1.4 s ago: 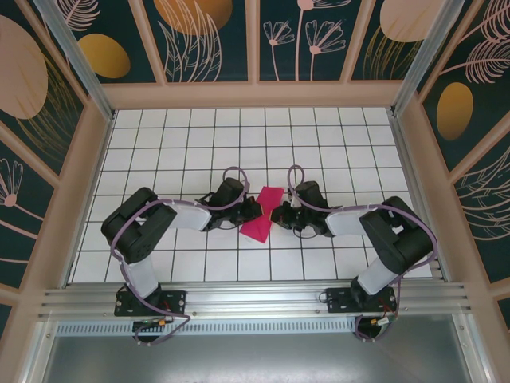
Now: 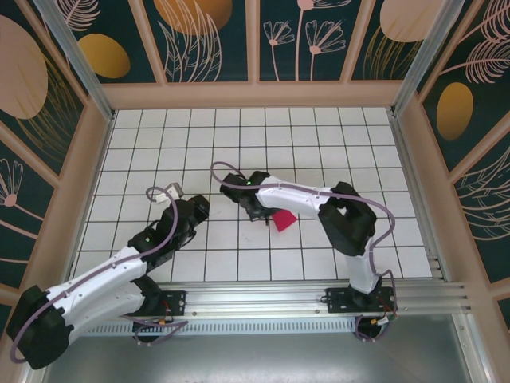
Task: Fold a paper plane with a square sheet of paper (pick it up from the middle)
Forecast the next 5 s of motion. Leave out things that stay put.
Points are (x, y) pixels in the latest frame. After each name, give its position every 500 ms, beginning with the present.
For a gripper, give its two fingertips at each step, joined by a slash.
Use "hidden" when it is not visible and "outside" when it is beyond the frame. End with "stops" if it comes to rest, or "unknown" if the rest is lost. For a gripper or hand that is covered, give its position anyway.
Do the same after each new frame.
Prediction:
red folded paper: (271, 207) (266, 207) (261, 207) (258, 207) (258, 208) (256, 207) (256, 207) (256, 207) (257, 212) (257, 216) (257, 219)
robot's left gripper: (201, 201)/(204, 199) (196, 201)/(199, 198) (221, 204)/(227, 200) (243, 196)/(247, 194) (240, 203)/(247, 199) (239, 205)/(247, 201) (237, 202)/(245, 198) (235, 203)/(244, 199) (239, 202)/(248, 199) (244, 202)/(253, 199) (234, 207)/(244, 204)
robot's right gripper: (270, 208)/(271, 208) (252, 214)/(257, 212) (275, 196)/(285, 197) (274, 205)/(283, 208) (270, 209)/(277, 212) (269, 220)/(276, 223) (270, 203)/(278, 206) (264, 204)/(270, 207) (270, 215)/(270, 215) (267, 218)/(270, 220) (267, 217)/(272, 219)

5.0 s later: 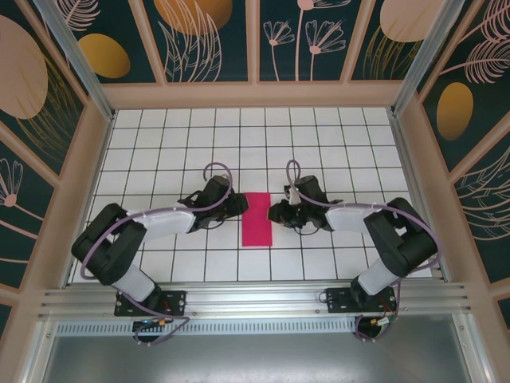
robot's left gripper: (234, 207)/(244, 204) (242, 211)/(250, 211) (244, 208)/(250, 206) (248, 207)/(252, 205) (247, 209)/(251, 208) (246, 211)/(250, 210) (246, 211)/(250, 210) (246, 211)/(251, 210) (246, 213)/(258, 215) (261, 235)/(276, 245) (261, 233)/(269, 239)

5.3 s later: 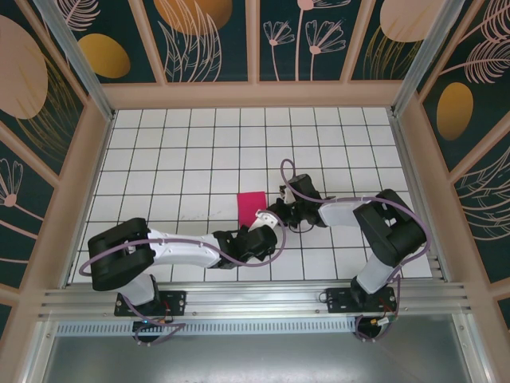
robot's left gripper: (263, 234)/(264, 235) (262, 234)/(262, 234) (261, 235)/(261, 235) (258, 232)/(258, 232) (252, 223)/(252, 223) (251, 222)/(251, 222) (247, 225)/(247, 226) stops
robot's right gripper: (264, 218)/(266, 219) (265, 217)/(269, 218) (262, 204)/(264, 204) (257, 207)/(259, 208) stops

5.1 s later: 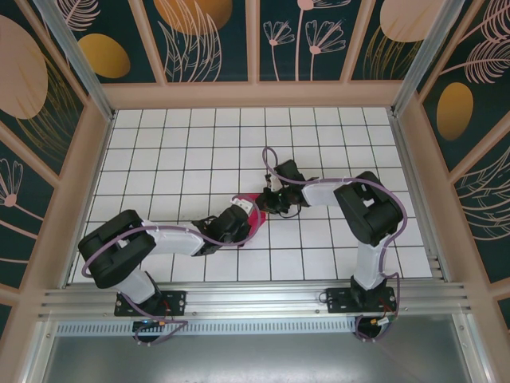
robot's right gripper: (255, 209)/(258, 209) (256, 209)/(258, 210) (266, 201)/(267, 202) (265, 209)/(266, 210) (260, 205)/(260, 205) (260, 205)/(261, 206) (260, 206)/(260, 206) (267, 202)/(268, 202) (263, 201)/(264, 201) (260, 204)/(261, 204) (259, 203)/(260, 204)

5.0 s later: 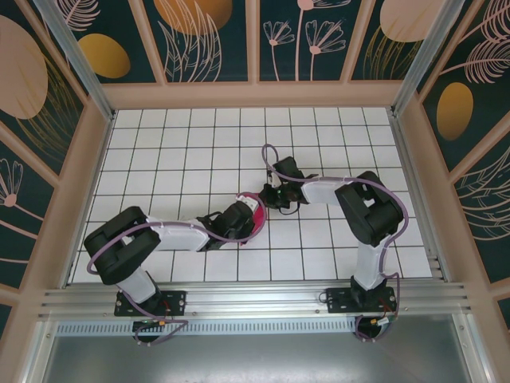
robot's right gripper: (259, 203)/(260, 204) (259, 203)/(260, 204) (267, 204)/(268, 205) (261, 218)/(262, 218) (260, 219)/(261, 219) (263, 221)/(264, 221) (262, 222)/(263, 223) (260, 225)/(261, 226) (259, 231)/(259, 231) (255, 229)/(255, 230) (253, 231)/(254, 232)

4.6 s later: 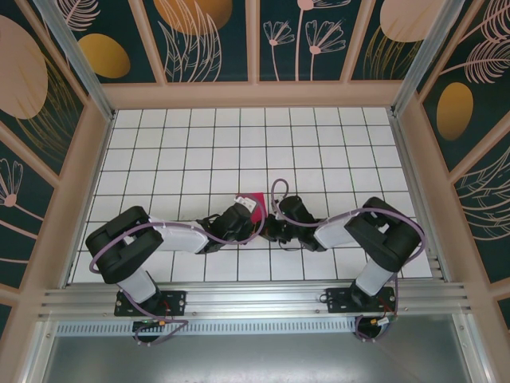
robot's left gripper: (247, 222)/(247, 223) (247, 223)/(247, 223) (247, 223)/(247, 223) (246, 223)/(247, 224) (242, 215)/(249, 217) (247, 225)/(247, 225) (245, 222)/(247, 222) (240, 218)/(247, 218) (236, 215)/(245, 216) (239, 214)/(248, 215) (240, 213)/(248, 215)

